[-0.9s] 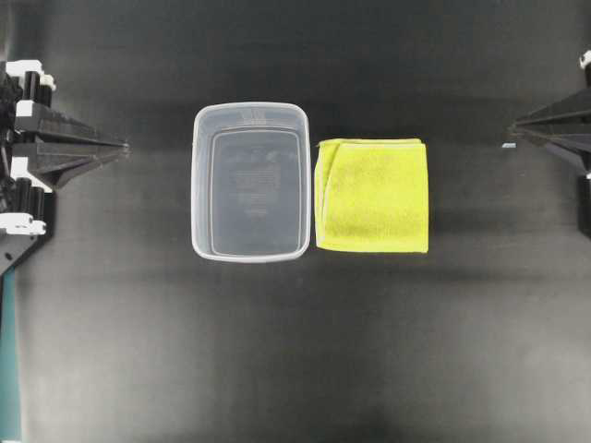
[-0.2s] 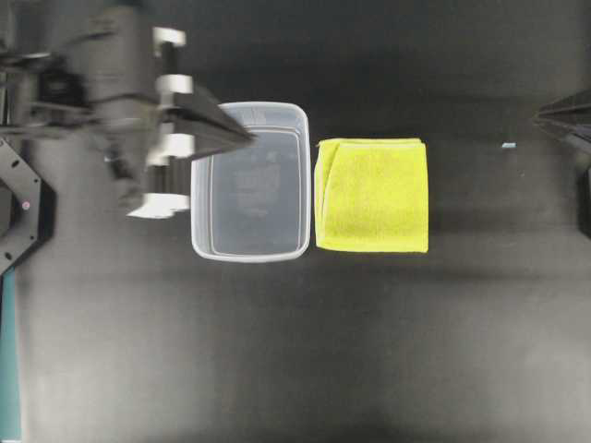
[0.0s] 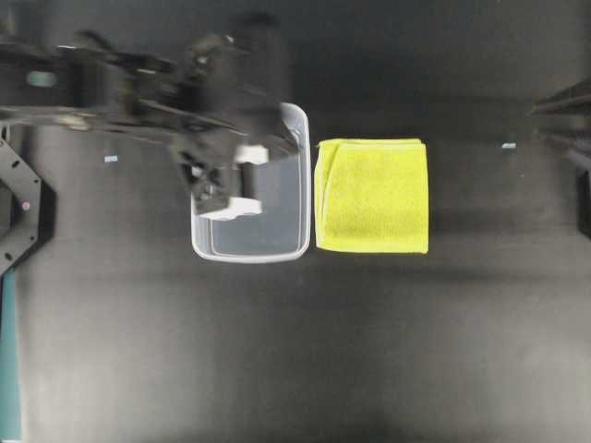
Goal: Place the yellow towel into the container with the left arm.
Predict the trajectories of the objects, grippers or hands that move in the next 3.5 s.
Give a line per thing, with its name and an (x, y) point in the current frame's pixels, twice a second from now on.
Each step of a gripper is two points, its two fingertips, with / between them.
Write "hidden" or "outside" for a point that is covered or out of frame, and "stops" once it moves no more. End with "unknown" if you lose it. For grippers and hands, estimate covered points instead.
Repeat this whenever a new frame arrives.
yellow towel: (372, 196) (372, 196) (372, 196) (372, 197) (372, 197) (349, 165) (264, 168) (246, 178)
robot's left gripper: (300, 139)/(300, 147) (382, 123)/(379, 191) (386, 150)/(383, 207) (379, 168)/(376, 219) (380, 194)/(379, 203) (380, 139)/(379, 152) (266, 146)/(266, 158) (252, 165)/(251, 175)
robot's right gripper: (542, 140)/(536, 100) (573, 165)/(553, 84) outside outside outside outside stops

